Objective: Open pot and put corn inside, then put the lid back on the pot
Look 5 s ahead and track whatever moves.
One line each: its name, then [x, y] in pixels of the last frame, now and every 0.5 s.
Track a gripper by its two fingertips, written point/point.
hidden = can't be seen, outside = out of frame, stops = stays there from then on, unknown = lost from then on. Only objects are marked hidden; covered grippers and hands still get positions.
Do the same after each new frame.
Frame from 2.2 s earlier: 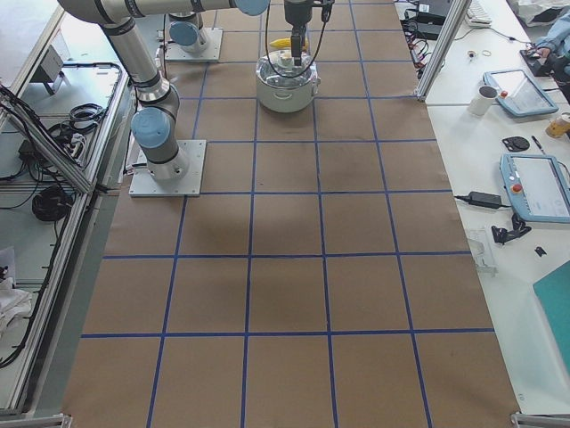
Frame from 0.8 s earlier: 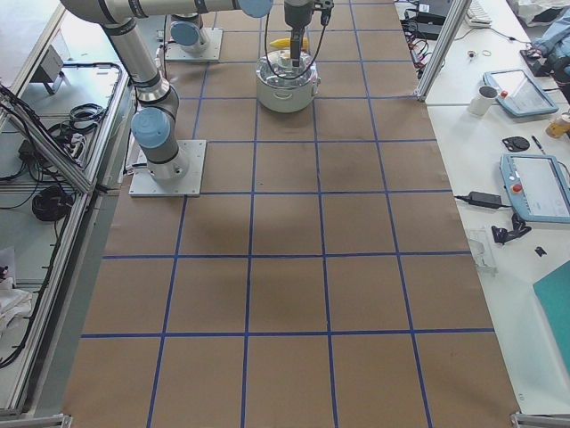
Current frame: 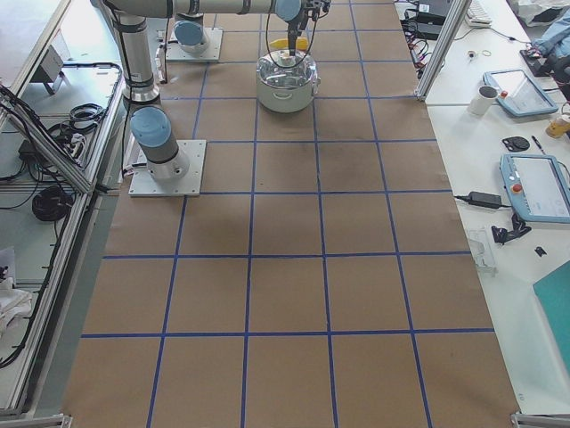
yellow corn cob: [289, 43] [289, 43] [289, 42] [290, 32] [290, 26] [290, 25] [290, 25] [291, 32] [291, 46] [292, 60] [292, 67]
robot's left gripper: [296, 26]/[296, 37] [291, 37]/[292, 47] [290, 42]/[290, 50] [290, 38]/[290, 43] [296, 16]/[297, 20] [301, 1]/[302, 5] [297, 14]/[297, 18] [289, 32]/[288, 36] [293, 47]/[293, 51] [297, 59]/[298, 63] [293, 68]/[293, 72]
robot's right gripper: [294, 41]/[293, 56] [287, 53]/[285, 66] [287, 57]/[285, 66] [287, 57]/[287, 64] [292, 48]/[291, 56] [300, 48]/[299, 57] [299, 53]/[298, 62] stops

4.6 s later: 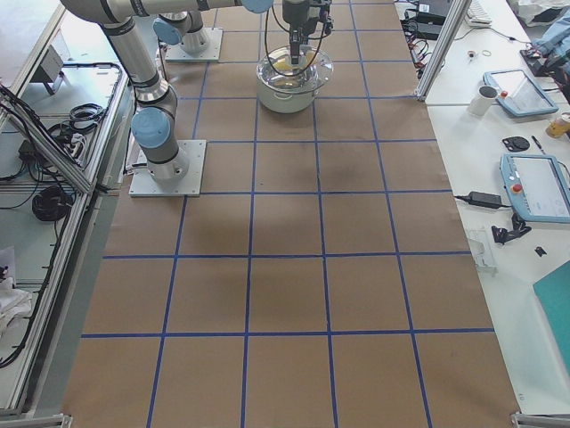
yellow corn cob: [292, 63] [291, 68] [291, 72] [290, 76] stops
robot's left gripper: [297, 61]/[297, 65] [292, 69]/[292, 73] [290, 73]/[290, 78] [291, 58]/[291, 72] [296, 34]/[296, 48] [305, 8]/[307, 21] outside/[309, 5] outside stops

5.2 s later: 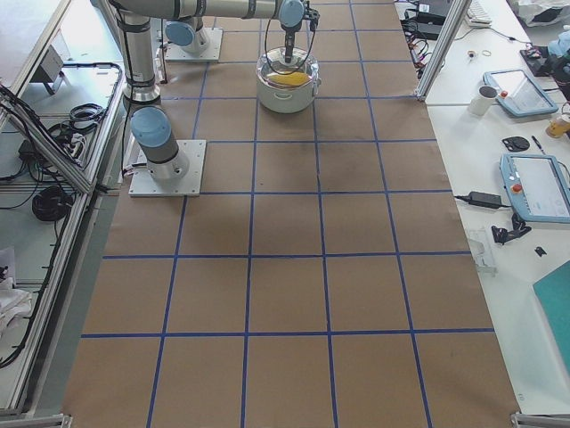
robot's right gripper: [289, 55]/[288, 63] [288, 55]/[288, 63] [288, 56]/[288, 63] [287, 57]/[287, 64] [287, 57]/[287, 64] [288, 57]/[287, 64] [288, 57]/[288, 64] [288, 57]/[287, 65] [288, 55]/[287, 66] [288, 45]/[288, 58] [294, 34]/[292, 49]

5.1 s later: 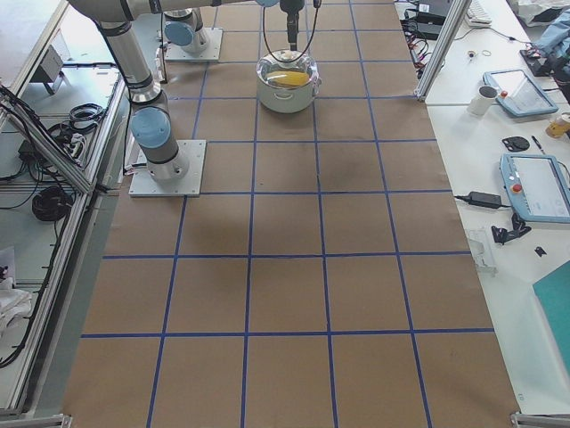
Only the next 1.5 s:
robot's right gripper: [296, 35]/[294, 50] [307, 42]/[304, 59] stops

